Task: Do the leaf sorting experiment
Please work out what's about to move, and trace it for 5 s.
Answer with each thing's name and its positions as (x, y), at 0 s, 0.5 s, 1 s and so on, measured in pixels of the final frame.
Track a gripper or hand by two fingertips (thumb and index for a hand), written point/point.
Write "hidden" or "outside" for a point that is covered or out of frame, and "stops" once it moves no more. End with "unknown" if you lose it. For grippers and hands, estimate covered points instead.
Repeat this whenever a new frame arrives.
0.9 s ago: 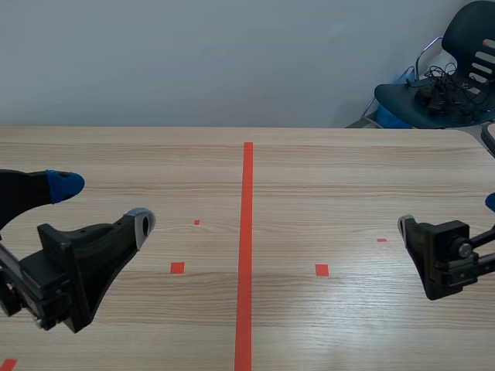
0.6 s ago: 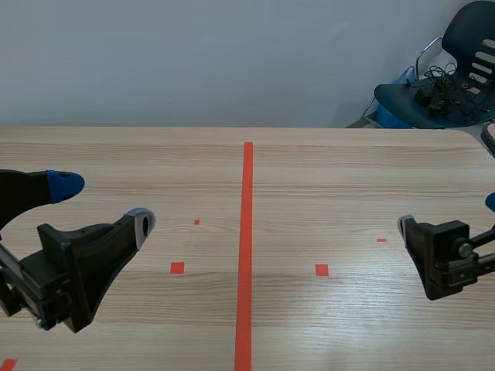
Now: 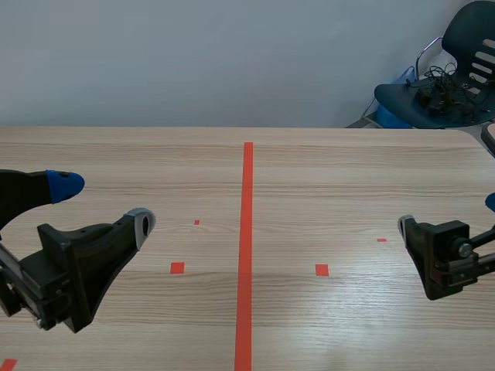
white card with leaf picture: hidden hidden (328, 292) (262, 235) (248, 223) stops
human hand: outside outside (295, 301)/(353, 277) (239, 254)/(286, 225) outside outside outside outside outside outside outside
robot's left gripper: (87, 185)/(148, 212) (87, 185)/(148, 212) (87, 185)/(148, 212) (87, 185)/(148, 212) (87, 185)/(148, 212) (87, 185)/(148, 212) (87, 185)/(148, 212) (86, 193)/(147, 223) (82, 219)/(139, 248) (84, 215)/(141, 245) (143, 218)/(193, 244)

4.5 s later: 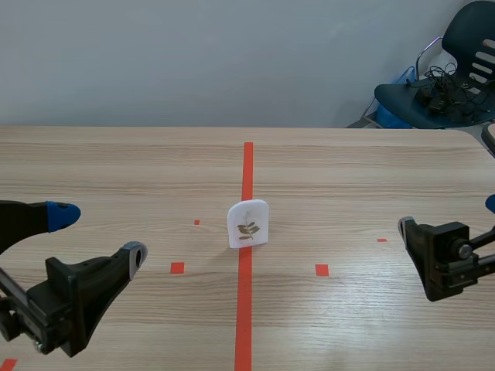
white card with leaf picture: (248, 223) (248, 223) (248, 223) (248, 223) (250, 224) (242, 205) (98, 158) (5, 189) (0, 246) stops
robot's left gripper: (84, 215)/(141, 245) (143, 218)/(193, 244) (195, 214)/(241, 245) (228, 213)/(273, 242) (243, 216)/(260, 227) (247, 217)/(249, 217) (99, 152)/(101, 152) outside/(1, 185) outside outside/(10, 223) outside/(13, 135)

